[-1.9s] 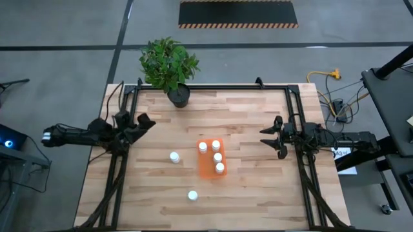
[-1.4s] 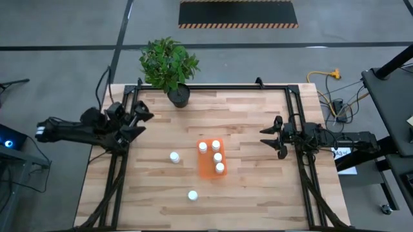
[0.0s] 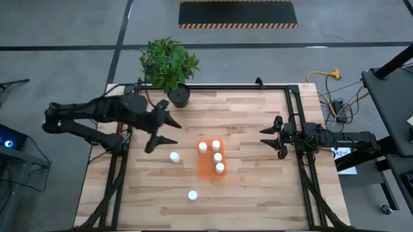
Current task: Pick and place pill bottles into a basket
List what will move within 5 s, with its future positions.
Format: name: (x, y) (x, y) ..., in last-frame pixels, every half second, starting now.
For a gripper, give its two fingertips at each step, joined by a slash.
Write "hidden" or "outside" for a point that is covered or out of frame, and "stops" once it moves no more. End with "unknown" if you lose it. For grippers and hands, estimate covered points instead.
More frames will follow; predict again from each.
robot's left gripper: (179, 126)/(175, 139) (183, 126)/(182, 139) (179, 124)/(178, 137) (172, 132)/(175, 144) (170, 137)/(175, 147) (171, 140)/(177, 149) (169, 141)/(177, 149) (166, 138)/(174, 146) (166, 138)/(174, 146) (165, 139)/(175, 145) (168, 142)/(178, 146)

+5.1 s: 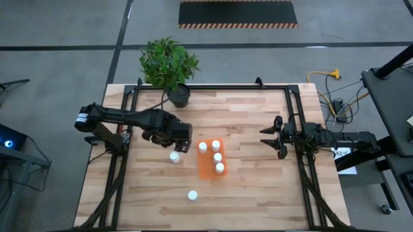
robot's left gripper: (168, 143)/(179, 147) (169, 144)/(179, 149) (166, 151)/(177, 155) (168, 153)/(178, 157) (172, 154)/(182, 158) (170, 155)/(180, 159) (172, 155)/(181, 159) (174, 156)/(181, 159) (177, 158)/(181, 161) (180, 155)/(184, 159) (187, 153)/(190, 158)

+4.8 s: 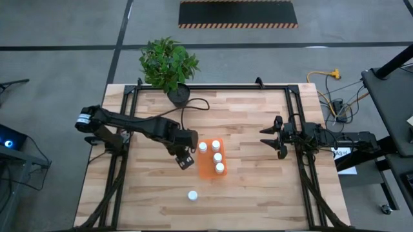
robot's left gripper: (184, 153)/(187, 158) (195, 154)/(197, 160) (203, 155)/(204, 160) (202, 150)/(203, 155) (202, 150)/(204, 156) (204, 152)/(205, 158) (204, 155)/(206, 161) (206, 154)/(207, 162) (202, 153)/(204, 161) (204, 154)/(206, 162) (199, 166)/(204, 173)

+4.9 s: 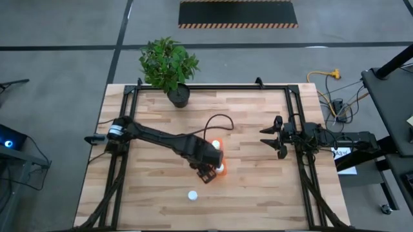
white pill bottle: (193, 196) (193, 196) hidden hidden hidden hidden hidden hidden hidden (187, 199) (186, 201)
robot's left gripper: (200, 164)/(205, 171) (194, 180)/(199, 187) (189, 190)/(194, 197) (192, 193)/(197, 201) (191, 193)/(197, 200) (189, 192)/(195, 199) (190, 193)/(195, 200) (190, 193)/(196, 200) (191, 193)/(196, 200) (191, 193)/(196, 200) (192, 198)/(194, 207)

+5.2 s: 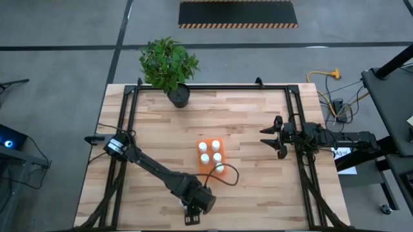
white pill bottle: (185, 202) hidden hidden hidden hidden (186, 199) (186, 200) hidden hidden hidden (233, 198)
robot's left gripper: (196, 204)/(196, 213) (196, 205)/(194, 215) (199, 201)/(195, 210) (200, 195)/(196, 203) (203, 197)/(199, 206) (199, 201)/(195, 209) (197, 203)/(192, 212) (195, 207)/(192, 214) (202, 205)/(201, 211) (226, 203)/(226, 210) (235, 194)/(235, 201)

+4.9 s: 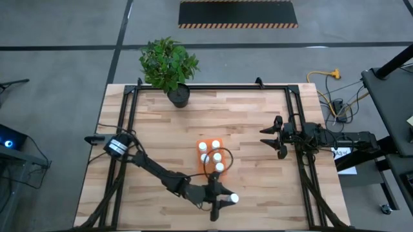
white pill bottle: (205, 159) (205, 158) (206, 161) (210, 168) (213, 175) (216, 180) stops
white pill bottle: (233, 198) (232, 197) (234, 198) (235, 202) (236, 207) (238, 211) (240, 212) (237, 207) (236, 204) (235, 200) (235, 205)
orange basket: (212, 158) (212, 157) (212, 157) (214, 160) (215, 164) stops
white pill bottle: (203, 148) (203, 147) (202, 150) (205, 159) (208, 168) (210, 174) stops
white pill bottle: (216, 146) (215, 144) (215, 144) (218, 155) (221, 166) (223, 173) stops
white pill bottle: (217, 159) (217, 156) (219, 157) (221, 165) (223, 173) (225, 179) stops
white pill bottle: (219, 168) (221, 166) (223, 167) (234, 172) (245, 178) (252, 182) (255, 185) (258, 189) (260, 191) (258, 189) (255, 186)
robot's left gripper: (236, 196)/(236, 203) (235, 194)/(235, 201) (237, 195)/(237, 202) (236, 201)/(236, 208) (238, 203)/(238, 210) (242, 207)/(241, 215) (244, 210)/(244, 218) (241, 203)/(240, 211) (240, 199)/(239, 207) (238, 195)/(237, 203) (239, 203)/(238, 211)

